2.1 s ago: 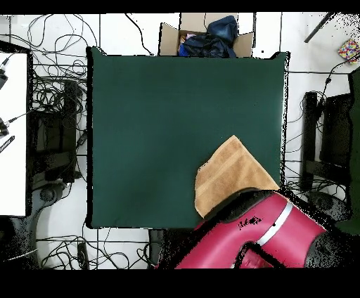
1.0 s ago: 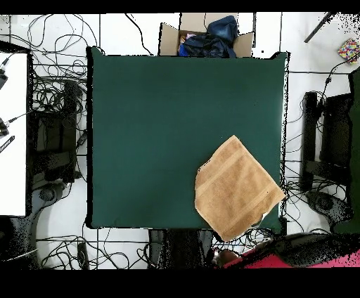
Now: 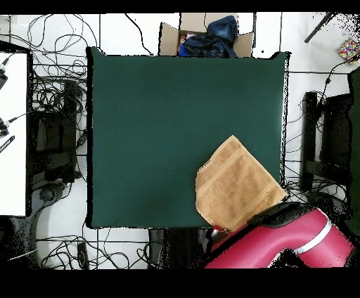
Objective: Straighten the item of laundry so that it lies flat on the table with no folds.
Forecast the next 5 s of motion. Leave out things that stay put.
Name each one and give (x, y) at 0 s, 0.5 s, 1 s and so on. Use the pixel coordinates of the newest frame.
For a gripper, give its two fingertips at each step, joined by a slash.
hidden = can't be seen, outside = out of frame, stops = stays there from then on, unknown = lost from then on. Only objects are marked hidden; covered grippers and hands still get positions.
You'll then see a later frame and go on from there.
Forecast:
gripper: (223, 224)/(223, 224) (214, 240)/(214, 240) (215, 244)/(215, 244) (217, 248)/(217, 248) (228, 242)/(228, 242) (235, 224)/(235, 224) (237, 210)/(237, 210) (236, 199)/(236, 199) (234, 187)/(234, 187) (230, 182)/(230, 182) (231, 182)/(231, 182)

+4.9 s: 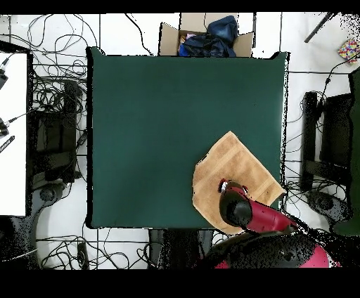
tan towel: (234, 186) (234, 186) (234, 186) (234, 186) (232, 185) (219, 181) (191, 179) (173, 178) (163, 179) (150, 183) (145, 186)
gripper: (231, 182)/(231, 182) (231, 182)/(231, 182) (231, 181)/(231, 181) (231, 179)/(231, 179) (231, 179)/(231, 179) (221, 175)/(221, 175) (187, 172)/(187, 172) (160, 173)/(160, 173) (145, 175)/(145, 175) (125, 186)/(125, 186) (127, 187)/(127, 187)

